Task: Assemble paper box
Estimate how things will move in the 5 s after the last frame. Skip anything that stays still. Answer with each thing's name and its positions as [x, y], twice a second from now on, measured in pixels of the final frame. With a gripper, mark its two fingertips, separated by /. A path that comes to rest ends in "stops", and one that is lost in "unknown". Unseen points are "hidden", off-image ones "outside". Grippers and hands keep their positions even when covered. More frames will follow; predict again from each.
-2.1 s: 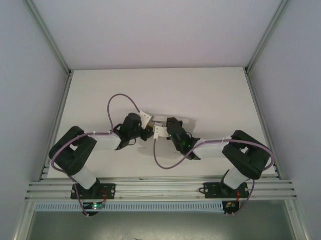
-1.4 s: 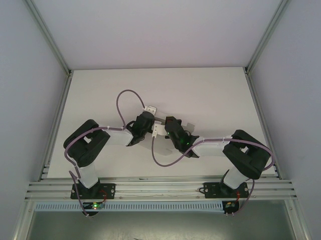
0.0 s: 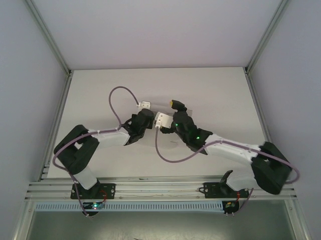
white paper box: [163, 127] [153, 132] [148, 136] [147, 138] [147, 137] [149, 135] [151, 132] [150, 126] stops
robot's left gripper: [146, 113]/[147, 113] [137, 118]/[138, 118] [133, 122]/[134, 122] [134, 123]/[135, 124] [136, 125]/[137, 125] [137, 125]/[137, 125] [139, 123]/[139, 123] [134, 115]/[135, 115] [131, 116]/[132, 116] stops
robot's right gripper: [162, 119]/[170, 103] [171, 110]/[189, 96] [168, 112]/[184, 99] [162, 118]/[176, 104] [160, 118]/[174, 104] [158, 115]/[172, 102] [155, 108]/[171, 97] [162, 110]/[180, 99] [171, 114]/[185, 109] [167, 110]/[175, 108] [166, 110]/[172, 108]

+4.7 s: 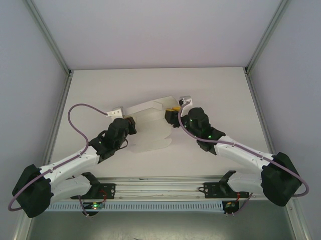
white paper box: [149, 125] [149, 125] [149, 125] [150, 125] [152, 123] [152, 124] [149, 129] [148, 131] [149, 133] stops
robot's left gripper: [132, 118]/[133, 118] [132, 119]/[133, 119] [132, 119]/[133, 119] [132, 121]/[133, 121] [135, 119]/[136, 119] [135, 119]/[136, 119] [132, 121]/[132, 121] [134, 124]/[135, 124] stops
robot's right gripper: [166, 110]/[172, 108] [167, 109]/[172, 108] [170, 109]/[170, 109] [167, 110]/[167, 110] [156, 111]/[156, 111] [149, 117]/[153, 114] [177, 108]/[194, 99] [188, 103]/[203, 99] [178, 113]/[187, 105] [171, 121]/[177, 112] [163, 128]/[168, 119]

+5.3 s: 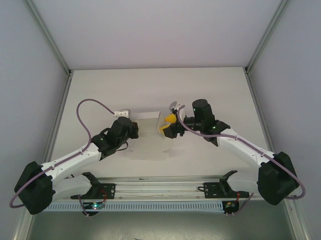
white paper box: [147, 136] [147, 136] [147, 136] [149, 135] [150, 134] [153, 131] [153, 132] [156, 130] [155, 131] [154, 132] [157, 129]
robot's right gripper: [160, 129]/[164, 120] [156, 128]/[162, 117] [153, 131]/[159, 118] [155, 125]/[162, 116] [158, 119]/[163, 114] [159, 115]/[167, 110] [158, 117]/[166, 113] [162, 112]/[163, 111] [162, 111]/[168, 107] [164, 122]/[171, 115] [166, 117]/[169, 114]

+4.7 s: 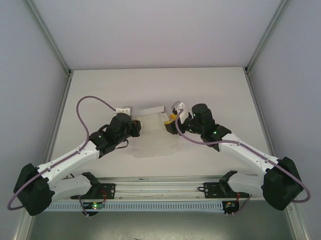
white paper box: [153, 132] [160, 127] [161, 122] [162, 121] [163, 123] [164, 124] [164, 123] [164, 124] [162, 120] [161, 120] [159, 123]
robot's left gripper: [140, 123]/[140, 123] [141, 124]/[142, 124] [142, 119]/[143, 119] [143, 119]/[144, 118] [144, 120]/[144, 120] [144, 121]/[145, 121] [145, 121]/[145, 121] [146, 121]/[146, 121] [144, 118]/[145, 118] [143, 116]/[144, 116] [141, 120]/[141, 120]
robot's right gripper: [164, 123]/[169, 116] [168, 113]/[169, 112] [173, 106]/[174, 106] [176, 104]/[176, 104] [172, 106]/[176, 104] [172, 106]/[179, 103] [171, 105]/[178, 101] [172, 104]/[173, 103] [173, 98]/[174, 97] [172, 96]/[173, 96] [165, 105]/[174, 100]

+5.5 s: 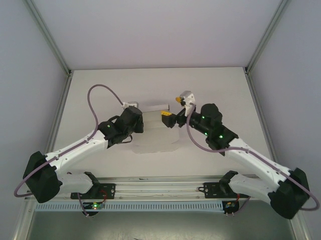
white paper box: [155, 129] [147, 135] [140, 138] [151, 137] [159, 130] [164, 135] [166, 138] [167, 139] [167, 140] [167, 140] [166, 135]
robot's left gripper: [139, 120]/[140, 120] [147, 115]/[147, 115] [150, 124]/[150, 125] [161, 132]/[161, 132] [175, 127]/[174, 128] [181, 128]/[180, 132] [178, 129]/[175, 139] [181, 99]/[185, 120] [122, 89]/[144, 96] [109, 119]/[130, 120] [106, 122]/[127, 122]
robot's right gripper: [162, 110]/[176, 99] [196, 117]/[213, 112] [200, 121]/[218, 119] [201, 122]/[219, 119] [205, 121]/[223, 119] [204, 121]/[222, 120] [208, 118]/[227, 119] [209, 119]/[228, 120] [181, 127]/[194, 119] [171, 129]/[179, 123] [173, 130]/[178, 127]

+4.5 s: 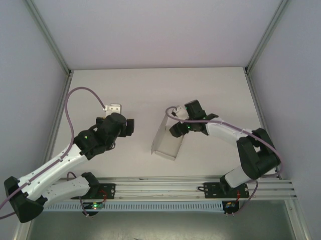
white paper box: [167, 140] [166, 135] [167, 123] [169, 120] stops
robot's left gripper: [109, 119]/[130, 120] [106, 122]/[127, 122] [106, 122]/[126, 122] [111, 123]/[131, 123] [121, 121]/[139, 123] [140, 99]/[152, 109] [154, 101]/[155, 114] [158, 100]/[157, 111] [156, 105]/[156, 108] stops
robot's right gripper: [171, 129]/[179, 123] [173, 130]/[178, 127] [178, 126]/[178, 126] [180, 128]/[181, 128] [178, 125]/[185, 126] [185, 112]/[201, 107] [185, 121]/[195, 114] [186, 118]/[194, 112] [187, 116]/[190, 113] [185, 117]/[188, 115] [185, 115]/[185, 115]

